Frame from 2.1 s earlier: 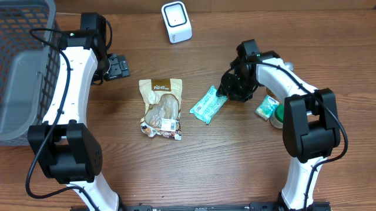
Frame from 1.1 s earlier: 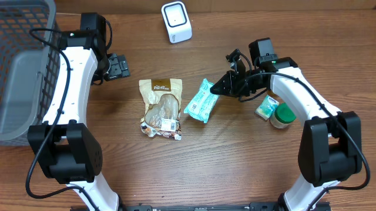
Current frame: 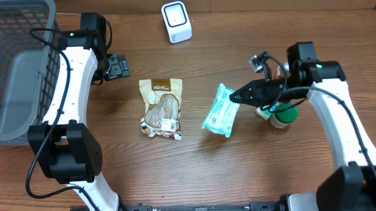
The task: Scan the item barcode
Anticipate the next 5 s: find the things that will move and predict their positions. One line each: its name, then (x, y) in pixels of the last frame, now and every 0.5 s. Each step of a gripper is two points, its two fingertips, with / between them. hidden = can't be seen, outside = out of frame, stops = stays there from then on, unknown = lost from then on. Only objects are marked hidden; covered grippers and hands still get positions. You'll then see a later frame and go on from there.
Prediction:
teal wipes packet: (222, 111) (222, 113) (222, 113) (222, 113) (222, 113) (223, 114) (222, 113) (220, 109) (216, 109) (210, 108) (207, 108)
robot's right gripper: (232, 97)/(232, 97) (233, 100)/(233, 100) (233, 100)/(233, 100) (233, 100)/(233, 100) (233, 100)/(233, 100) (234, 101)/(234, 101) (233, 100)/(233, 100) (230, 97)/(230, 97) (223, 100)/(223, 100) (220, 97)/(220, 97) (217, 97)/(217, 97)

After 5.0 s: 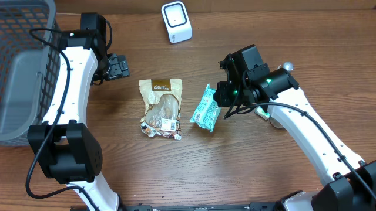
teal wipes packet: (207, 108) (207, 44) hidden hidden hidden (175, 4) (174, 9) (176, 16) (170, 11) (167, 7) (177, 5)
robot's right gripper: (217, 97)/(217, 97) (221, 46)/(221, 46) outside outside (175, 4)/(175, 4) (176, 4)/(176, 4) (174, 14)/(174, 14) (172, 26)/(172, 26) (169, 13)/(169, 13) (168, 15)/(168, 15) (183, 9)/(183, 9)

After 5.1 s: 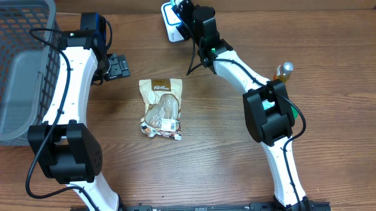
teal wipes packet: (179, 5) (179, 13) (175, 28) (205, 58) (229, 107) (242, 123) (242, 123) (242, 123) (242, 123) (243, 122) (247, 122)
robot's right gripper: (182, 10)/(182, 10) (178, 20)/(178, 20) (173, 38)/(173, 38) (212, 44)/(212, 44) (231, 98)/(231, 98) (230, 96)/(254, 94) (220, 114)/(238, 114) (198, 120)/(215, 118) (200, 118)/(209, 117) (208, 124)/(208, 124) (223, 131)/(227, 131)

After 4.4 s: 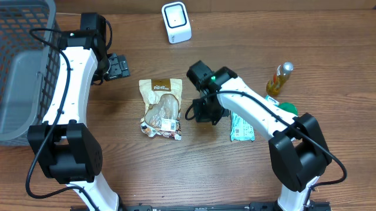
teal wipes packet: (242, 123) (246, 122) (251, 121) stops
beige and brown snack pouch: (161, 109) (161, 109) (161, 109) (161, 109) (161, 109) (161, 109) (155, 114) (153, 117) (153, 117) (164, 114) (175, 111)
robot's right gripper: (206, 120)/(206, 120) (219, 130)/(222, 130) (232, 128)/(239, 129) (210, 121)/(221, 122) (166, 95)/(184, 93) (164, 102)/(165, 101) (155, 116)/(156, 115) (154, 115)/(158, 114) (149, 107)/(166, 102) (160, 111)/(182, 107) (181, 96)/(209, 98)

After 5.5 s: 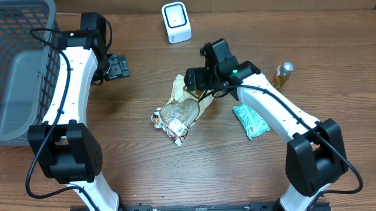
beige and brown snack pouch: (182, 109) (182, 109) (181, 110) (176, 117) (174, 120) stops
robot's right gripper: (186, 80)/(212, 78) (182, 86)/(205, 80) (184, 93)/(207, 91) (185, 104)/(209, 109) (184, 109)/(208, 115) (186, 102)/(211, 107) (186, 102)/(211, 106) (187, 102)/(211, 107) (187, 103)/(211, 107) (186, 103)/(211, 105) (188, 106)/(212, 106)

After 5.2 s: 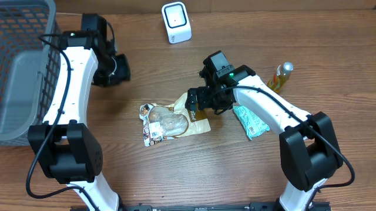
robot's left gripper: (123, 84)/(130, 81) (152, 113)/(152, 113) (151, 121)/(151, 121) (150, 122)/(151, 122) (150, 121)/(151, 121) (149, 121)/(152, 120) (146, 121)/(154, 119) (147, 120)/(155, 119) (146, 119)/(156, 117) (131, 93)/(143, 89) (103, 96)/(129, 85)
robot's right gripper: (188, 106)/(213, 106) (188, 106)/(212, 106) (187, 104)/(211, 104) (184, 107)/(206, 108) (174, 112)/(188, 114) (174, 116)/(181, 117) (172, 117)/(181, 119) (166, 121)/(177, 121) (168, 120)/(175, 121) (176, 115)/(182, 117) (177, 114)/(180, 116)

